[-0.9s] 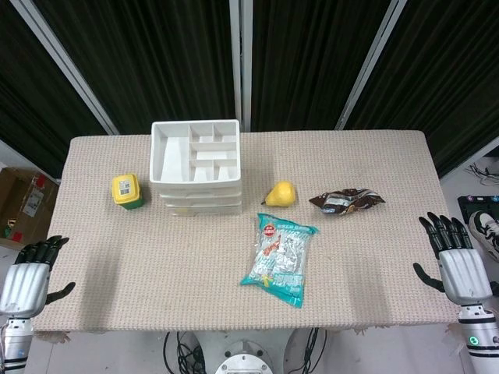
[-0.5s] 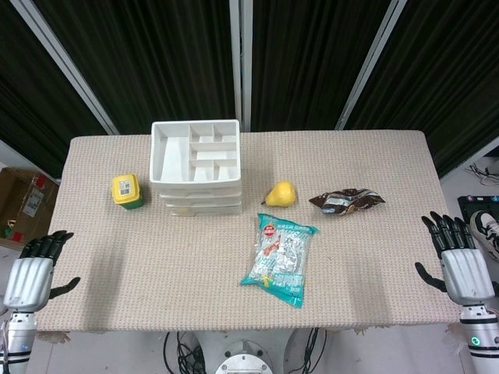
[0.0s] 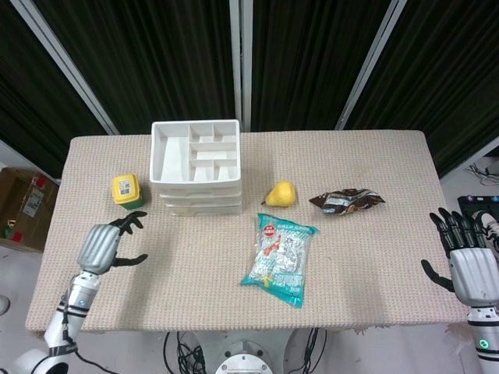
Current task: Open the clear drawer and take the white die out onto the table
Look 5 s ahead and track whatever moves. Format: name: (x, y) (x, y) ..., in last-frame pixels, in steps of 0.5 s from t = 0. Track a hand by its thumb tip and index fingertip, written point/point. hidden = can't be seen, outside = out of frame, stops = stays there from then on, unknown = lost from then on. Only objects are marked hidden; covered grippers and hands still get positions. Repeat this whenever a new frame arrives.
clear plastic drawer: (201, 185) (201, 185) (201, 185) (201, 185) (202, 185) (202, 185) (201, 190) (201, 192) (201, 192) (201, 192) (201, 208)
left robot hand: (147, 256)/(146, 213) (181, 241)/(181, 210) (205, 230)/(205, 206) (211, 225)/(211, 203) (215, 222)/(215, 202) (215, 222)/(216, 204) (212, 230)/(214, 212) (203, 243)/(202, 218) (189, 241)/(190, 208) (184, 233)/(189, 207) (185, 246)/(190, 227)

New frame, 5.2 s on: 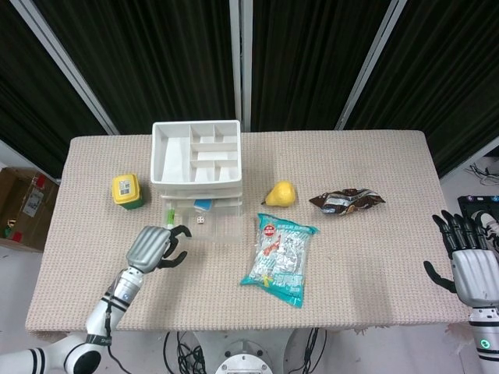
white die: (200, 220) (200, 224) (200, 225) (200, 225) (200, 225) (200, 225) (199, 226) (190, 231) (181, 262) (205, 276) (207, 277)
left robot hand: (186, 252)/(190, 236) (184, 262)/(192, 235) (175, 256)/(182, 231) (187, 232)/(191, 217) (198, 234)/(203, 217) (200, 234)/(205, 220) (198, 231)/(202, 222) (189, 237)/(193, 226) (180, 268)/(184, 258) (193, 276)/(202, 257) (137, 269)/(141, 234)
right robot hand: (425, 262)/(434, 215) (426, 262)/(434, 216) (427, 263)/(436, 216) (430, 264)/(438, 218) (430, 263)/(441, 217) (432, 263)/(442, 217) (433, 264)/(444, 218) (433, 265)/(444, 218) (429, 265)/(438, 219) (430, 266)/(439, 220) (426, 267)/(433, 221)

